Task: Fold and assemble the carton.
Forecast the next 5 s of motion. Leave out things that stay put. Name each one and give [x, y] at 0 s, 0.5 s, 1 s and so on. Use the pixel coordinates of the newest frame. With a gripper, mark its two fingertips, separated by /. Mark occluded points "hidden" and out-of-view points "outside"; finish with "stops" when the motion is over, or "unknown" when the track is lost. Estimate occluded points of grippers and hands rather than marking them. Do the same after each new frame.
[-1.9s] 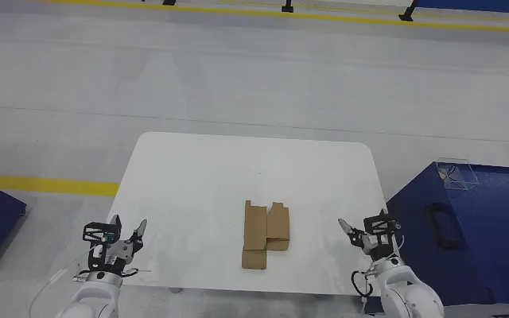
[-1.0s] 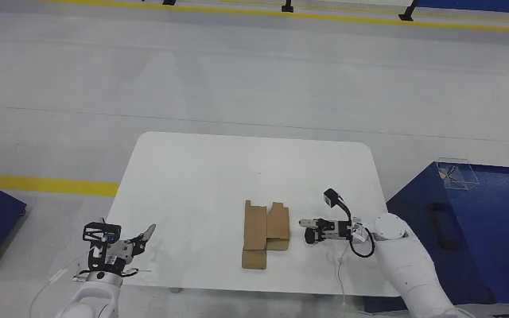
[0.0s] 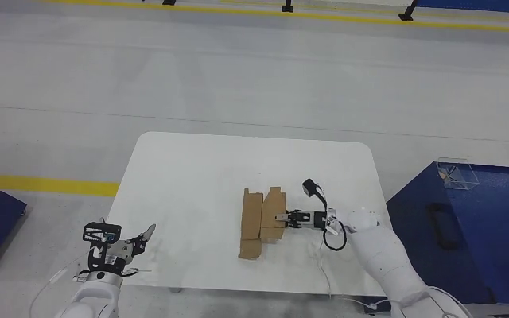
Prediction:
brown cardboard carton: [262, 220] [266, 215] [270, 210] [278, 224] [288, 198] [288, 190] [285, 178] [305, 172] [329, 152] [320, 163] [293, 199]
robot's right gripper: [275, 217]/[275, 217] [305, 206]/[305, 206] [300, 224]/[299, 223] [304, 233]/[303, 233] [303, 211]/[303, 212] [291, 205]/[291, 206] [320, 195]/[319, 195] [302, 214]/[302, 213] [321, 204]/[321, 203] [346, 184]/[347, 184] [300, 228]/[301, 229]

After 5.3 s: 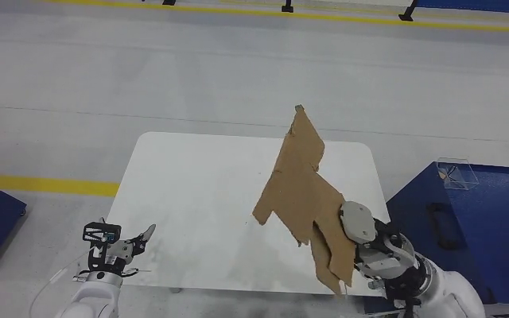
brown cardboard carton: [306, 199] [294, 203] [264, 206] [279, 189] [280, 193] [269, 211] [260, 227] [255, 240] [250, 252] [246, 260] [245, 251]
robot's left gripper: [104, 220]/[155, 227] [103, 220]/[155, 227] [103, 220]/[155, 227] [104, 220]/[155, 227] [104, 220]/[155, 227] [104, 220]/[155, 227] [104, 220]/[155, 227] [116, 221]/[165, 229] [198, 245]/[200, 229] [225, 259]/[224, 248] [228, 250]/[228, 250]
robot's right gripper: [334, 215]/[335, 214] [313, 234]/[313, 233] [283, 235]/[282, 235] [318, 198]/[317, 198] [282, 222]/[281, 222] [299, 227]/[298, 228] [279, 236]/[279, 235] [279, 224]/[279, 224] [275, 246]/[275, 246] [267, 266]/[267, 267] [278, 259]/[264, 263]

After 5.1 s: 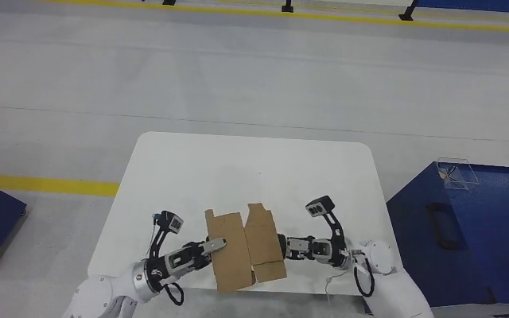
brown cardboard carton: [245, 249] [254, 216] [254, 217] [253, 238] [253, 262] [252, 289] [253, 304] [261, 293] [268, 284] [268, 287] [269, 294]
robot's left gripper: [226, 240]/[226, 240] [234, 215]/[233, 214] [235, 212]/[232, 210] [217, 213]/[176, 198] [205, 206]/[169, 195] [251, 242]/[248, 230] [252, 261]/[255, 249] [246, 253]/[249, 244] [223, 243]/[241, 258] [212, 244]/[246, 272] [225, 258]/[258, 290]
robot's right gripper: [292, 243]/[269, 246] [282, 268]/[269, 229] [266, 245]/[263, 234] [266, 235]/[266, 235] [257, 279]/[257, 279] [259, 306]/[259, 306] [266, 297]/[265, 297] [268, 287]/[268, 287] [280, 284]/[280, 284] [279, 292]/[279, 291] [279, 297]/[279, 297]

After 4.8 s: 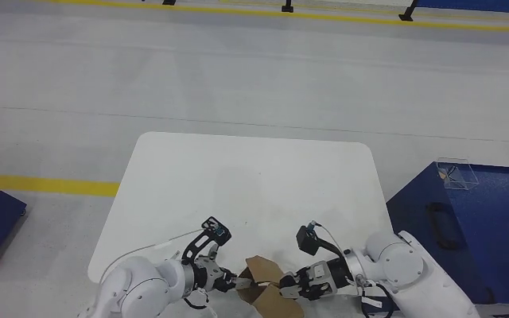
brown cardboard carton: [269, 292] [270, 297] [269, 299] [268, 299] [267, 297] [263, 294] [259, 288] [257, 236] [257, 233] [257, 229] [256, 227]
robot's left gripper: [218, 253]/[252, 285] [230, 259]/[261, 291] [230, 271]/[259, 299] [237, 272]/[260, 292] [252, 285]/[257, 290] [253, 284]/[253, 285] [255, 278]/[255, 278] [254, 249]/[254, 248] [259, 239]/[258, 238] [264, 245]/[264, 245] [265, 243]/[265, 242]
robot's right gripper: [279, 295]/[279, 294] [278, 300]/[278, 300] [277, 303]/[277, 303] [277, 300]/[277, 300] [276, 302]/[276, 301] [276, 300]/[276, 285] [281, 287]/[287, 250] [302, 253]/[309, 224] [299, 233]/[323, 210] [286, 244]/[311, 223] [279, 249]/[302, 227]

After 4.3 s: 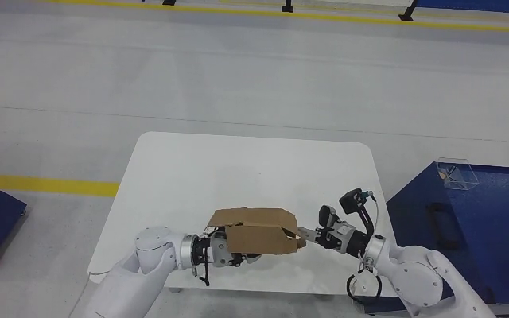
robot's left gripper: [265, 247]/[265, 246] [265, 244]/[265, 244] [264, 242]/[263, 241] [264, 238]/[264, 238] [265, 242]/[265, 242] [267, 254]/[267, 253] [266, 245]/[266, 244] [271, 256]/[271, 255] [273, 261]/[273, 260] [266, 249]/[266, 249] [266, 243]/[266, 243]
robot's right gripper: [295, 232]/[320, 212] [280, 247]/[303, 226] [288, 238]/[309, 218] [286, 245]/[306, 222] [292, 229]/[315, 213] [289, 227]/[312, 213] [310, 220]/[328, 204] [302, 229]/[324, 211] [282, 236]/[307, 217] [293, 238]/[314, 219] [289, 248]/[307, 224]

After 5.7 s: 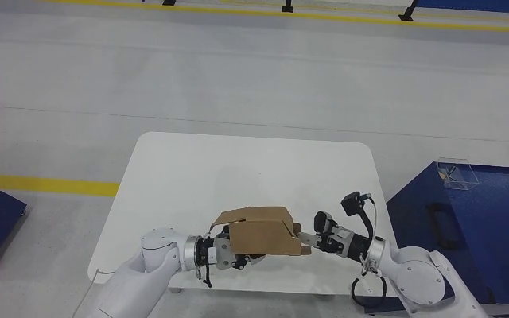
brown cardboard carton: [260, 231] [261, 231] [262, 234] [258, 222] [254, 218] [253, 221] [251, 217] [253, 224] [254, 226] [253, 225] [251, 221]
robot's left gripper: [269, 248]/[269, 248] [270, 248]/[270, 248] [273, 253]/[273, 252] [269, 234]/[269, 233] [270, 232]/[270, 232] [269, 232]/[269, 232] [268, 229]/[268, 229] [269, 236]/[269, 235] [271, 236]/[271, 235] [270, 234]/[270, 234] [271, 231]/[271, 231]
robot's right gripper: [296, 237]/[315, 219] [301, 226]/[322, 212] [284, 231]/[307, 213] [301, 224]/[322, 209] [300, 227]/[326, 211] [299, 218]/[327, 205] [294, 227]/[322, 212] [281, 228]/[311, 211] [301, 204]/[341, 195] [279, 207]/[321, 192] [267, 210]/[311, 193]

